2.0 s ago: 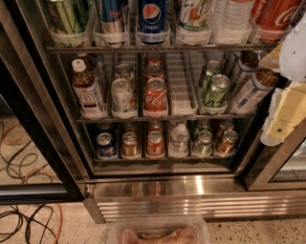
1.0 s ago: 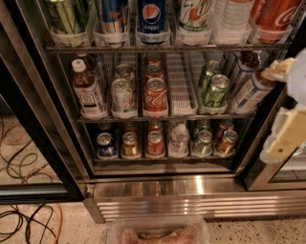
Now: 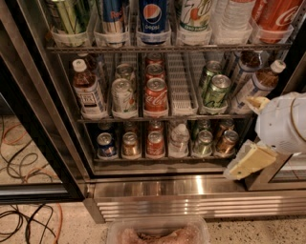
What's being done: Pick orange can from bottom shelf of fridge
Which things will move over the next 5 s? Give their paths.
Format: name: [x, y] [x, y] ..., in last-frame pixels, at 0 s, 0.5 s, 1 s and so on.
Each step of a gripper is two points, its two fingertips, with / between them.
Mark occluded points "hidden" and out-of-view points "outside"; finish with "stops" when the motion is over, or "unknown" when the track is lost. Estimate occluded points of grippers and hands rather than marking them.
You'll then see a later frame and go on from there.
robot gripper: [226, 176]/[244, 100] [216, 183]/[245, 114] [206, 189]/[246, 129] [199, 194]/[246, 139] [196, 194]/[243, 139] [196, 198]/[243, 150] [204, 201]/[254, 162] [204, 196]/[256, 158] [209, 193]/[260, 153] [211, 188]/[260, 149] [207, 180]/[255, 145]

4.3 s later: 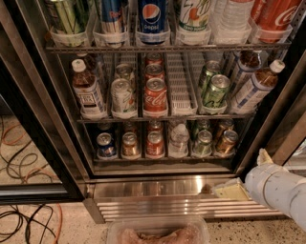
robot gripper: [212, 190]/[262, 150] [209, 182]/[257, 146] [205, 174]/[252, 143] [202, 168]/[246, 140] [201, 166]/[244, 139] [199, 165]/[242, 141] [197, 166]/[240, 142] [198, 165]/[240, 142] [198, 165]/[241, 146] [197, 165]/[242, 151] [194, 165]/[239, 156]

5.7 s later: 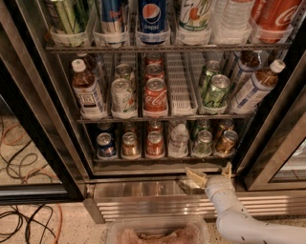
robot gripper: [185, 169]/[229, 163] [186, 168]/[230, 165] [185, 165]/[230, 164] [186, 161]/[233, 165] [190, 160]/[238, 167] [190, 159]/[239, 167] [192, 160]/[243, 171] [194, 159]/[241, 170] [199, 158]/[237, 166] [202, 157]/[234, 165] [203, 156]/[232, 163]

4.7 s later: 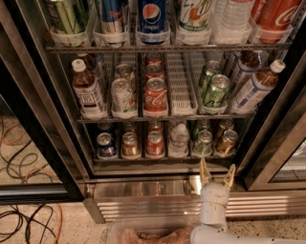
robot gripper: [203, 157]/[233, 165] [203, 156]/[232, 162] [206, 152]/[234, 159] [210, 146]/[239, 156] [212, 143]/[239, 154] [211, 142]/[237, 152] [211, 142]/[234, 150] [213, 138]/[237, 147] [214, 136]/[238, 146] stops

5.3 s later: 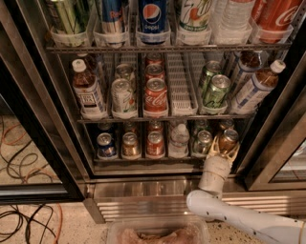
orange can: [228, 141] [229, 139] [230, 139] [230, 145] [228, 152] [223, 158] [216, 161] [211, 163] [205, 165] [202, 169] [204, 173]
robot gripper: [217, 135]/[239, 144] [218, 133]/[240, 142] [219, 133]/[241, 142] [218, 140]/[242, 147] [215, 149]/[240, 152] [210, 157]/[235, 156] [203, 162]/[228, 160] [198, 165]/[222, 161] [193, 169]/[217, 162] [191, 174]/[214, 165] [193, 179]/[216, 169]

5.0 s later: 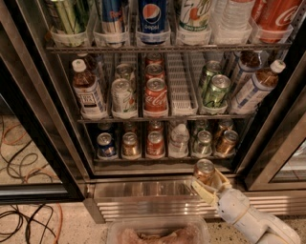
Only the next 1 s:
orange can: [204, 173] [198, 173] [193, 173]
robot gripper: [193, 179]/[216, 169] [187, 180]/[210, 168] [182, 182]/[204, 167]

